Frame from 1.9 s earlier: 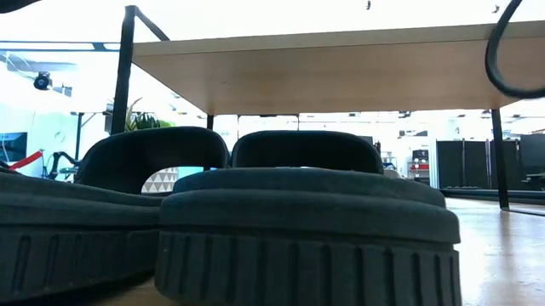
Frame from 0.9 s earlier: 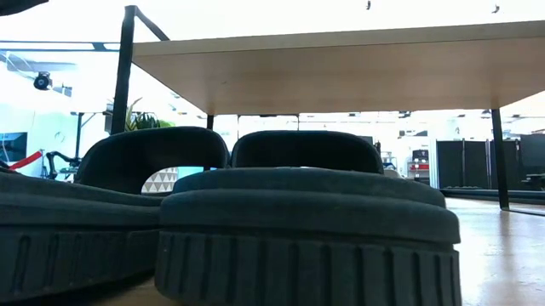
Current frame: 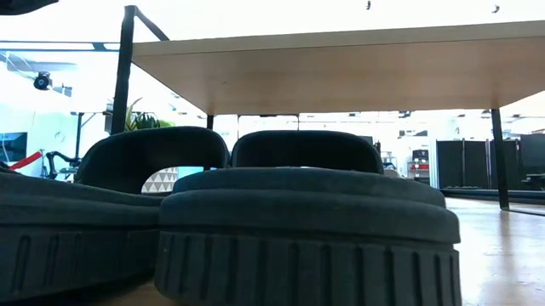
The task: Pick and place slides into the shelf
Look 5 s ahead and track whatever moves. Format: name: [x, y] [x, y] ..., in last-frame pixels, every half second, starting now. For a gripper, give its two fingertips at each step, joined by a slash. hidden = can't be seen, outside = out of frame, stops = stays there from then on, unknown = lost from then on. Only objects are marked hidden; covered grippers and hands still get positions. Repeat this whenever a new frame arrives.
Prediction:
black slide sandal: hidden [313, 14] [358, 15] [443, 17] [436, 14] [430, 10] stops
wooden shelf with black metal frame: [349, 89] [349, 89] [349, 89] [350, 90] [357, 86] [364, 82] stops

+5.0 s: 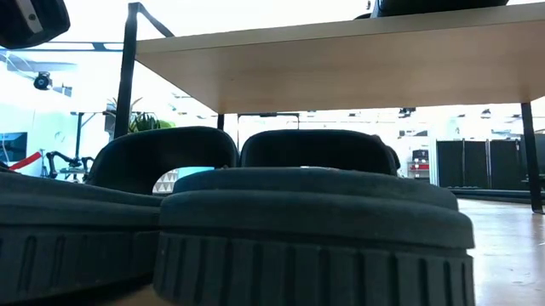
black slide sandal: [314, 229] [314, 229] [314, 229] [314, 229] [314, 229] [314, 229] [333, 229] stops
black slide sandal: [430, 10] [424, 12] [406, 22] [399, 25] [399, 25] [399, 25] [421, 14] [426, 12] stops
wooden shelf with black metal frame: [364, 82] [360, 83] [346, 91] [341, 94] [341, 94] [341, 94] [335, 84] stops
left gripper: outside outside outside [87, 37]/[92, 35] [118, 43]/[123, 40] [132, 44]/[137, 41] [111, 22]/[118, 18] outside outside outside outside

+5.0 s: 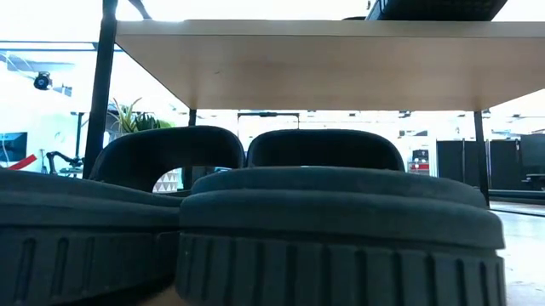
left gripper: outside outside [204, 36]/[216, 34] [198, 44]/[209, 43] [196, 46]/[208, 44] [197, 46]/[209, 44] [199, 46]/[211, 44] [206, 39]/[218, 37] outside outside outside

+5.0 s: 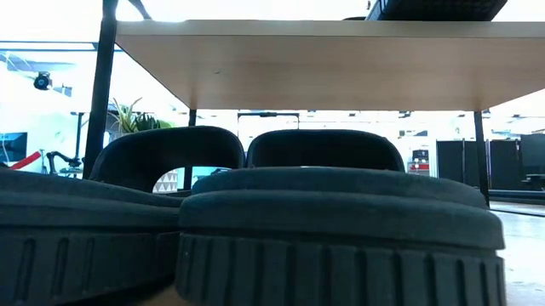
black slide sandal: [107, 217] [107, 217] [107, 217] [107, 217] [113, 215] [121, 213] [170, 198] [188, 192] stops
left gripper: outside outside outside outside outside outside [113, 238]/[125, 236] [138, 212]/[148, 210] outside outside outside

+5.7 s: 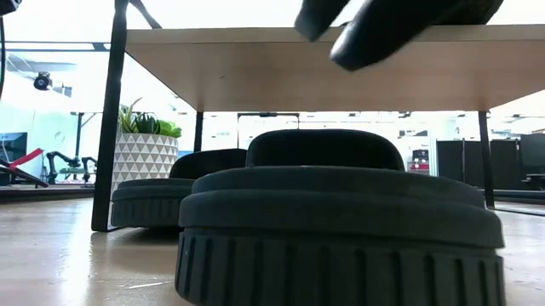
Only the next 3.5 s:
black slide sandal: [337, 229] [347, 235] [352, 233] [343, 217] [332, 199] [317, 190] [308, 189] [305, 191]
right gripper: [305, 34]/[343, 62] [309, 152]/[358, 171] [345, 206]/[412, 236] [365, 230]/[411, 251] [352, 225]/[370, 232] [324, 199]/[336, 203] outside outside

